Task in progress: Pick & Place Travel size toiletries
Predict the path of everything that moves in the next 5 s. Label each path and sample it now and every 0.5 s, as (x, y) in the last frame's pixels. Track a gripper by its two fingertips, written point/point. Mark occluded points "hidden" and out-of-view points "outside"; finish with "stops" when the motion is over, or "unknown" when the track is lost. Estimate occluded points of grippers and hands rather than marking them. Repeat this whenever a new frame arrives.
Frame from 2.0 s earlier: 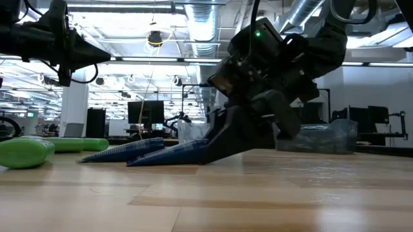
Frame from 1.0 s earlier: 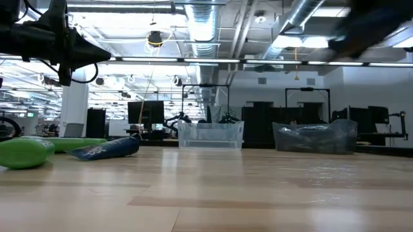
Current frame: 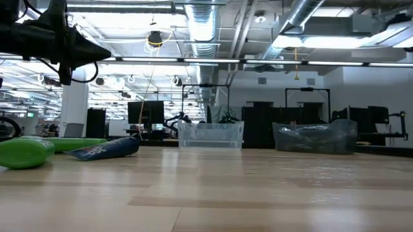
dark blue tube: (106, 149) (106, 149) (106, 149) (106, 149) (106, 149) (106, 149) (106, 149) (116, 97) (223, 3) hidden hidden
robot's right gripper: outside outside outside/(235, 2) (163, 52)/(152, 57) (132, 106)/(119, 105) (136, 148)/(121, 144) (132, 147)/(124, 144) (139, 97)/(134, 98) outside/(227, 2) outside outside

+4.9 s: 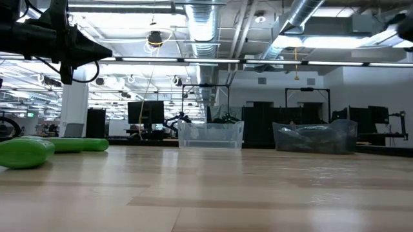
robot's left gripper: (112, 54)/(112, 54) (112, 53)/(112, 53) (112, 53)/(112, 53) (112, 53)/(112, 53) (113, 51)/(113, 51) (113, 48)/(113, 48) (112, 31)/(112, 31) outside outside (81, 84)/(97, 79) (49, 123)/(67, 123)
robot's right gripper: outside outside outside outside (383, 11)/(382, 11) (366, 7)/(366, 7) (392, 17)/(392, 17) (375, 48)/(375, 48) stops

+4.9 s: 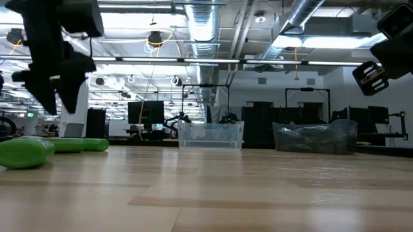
green bottle: (87, 144) (87, 144) (101, 145) (110, 145) (109, 145) (112, 142) (131, 128) (150, 113) (180, 111) (209, 108) (208, 126)
robot's left gripper: (56, 115)/(73, 114) (69, 134)/(81, 132) (89, 140)/(96, 139) (115, 125)/(114, 121) (107, 142)/(101, 139) (104, 149)/(99, 148) (107, 145)/(104, 144) (146, 115)/(147, 113) (186, 90)/(190, 88) (204, 109)/(208, 109) (202, 126)/(208, 126)

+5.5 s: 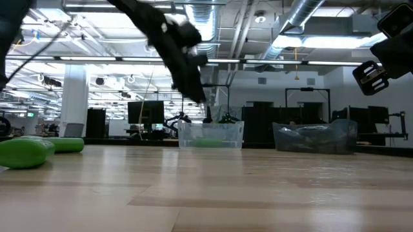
robot's left gripper: (200, 105)/(205, 102) (150, 51)/(153, 36) (66, 106)/(85, 102) (31, 120)/(52, 120) (23, 119)/(48, 120) (50, 124)/(50, 115) (57, 122)/(21, 106) (56, 133)/(12, 119) (55, 151)/(11, 141) (63, 158)/(20, 148) (58, 159)/(22, 151)

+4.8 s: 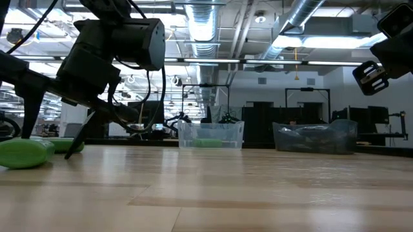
green bottle: (25, 153) (25, 154) (56, 153) (172, 135) (221, 105) (217, 107) (210, 116) (205, 129) (200, 142) stops
robot's left gripper: (62, 159)/(19, 149) (54, 159)/(32, 154) (71, 159)/(53, 156) (156, 143)/(149, 142) (201, 110)/(202, 110) (193, 103)/(196, 104) (192, 118)/(195, 119) (191, 122)/(195, 123) (156, 96)/(164, 98) (79, 109)/(90, 110) (27, 127)/(34, 128)

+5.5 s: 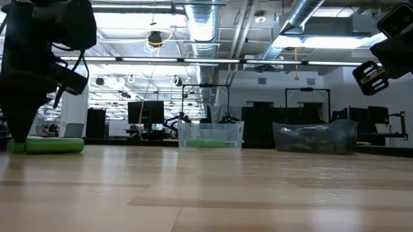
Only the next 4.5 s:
green bottle: (48, 145) (48, 145) (52, 146) (75, 135) (146, 103) (193, 96) (208, 119) (218, 137) (221, 143) (221, 143)
robot's left gripper: (17, 138)/(21, 141) (7, 154)/(9, 158) (13, 156)/(13, 157) (38, 144)/(41, 143) (134, 110)/(138, 107) (187, 103)/(191, 101) (203, 123)/(207, 121) (201, 125)/(208, 124) (157, 81)/(167, 82) (90, 97)/(90, 91)

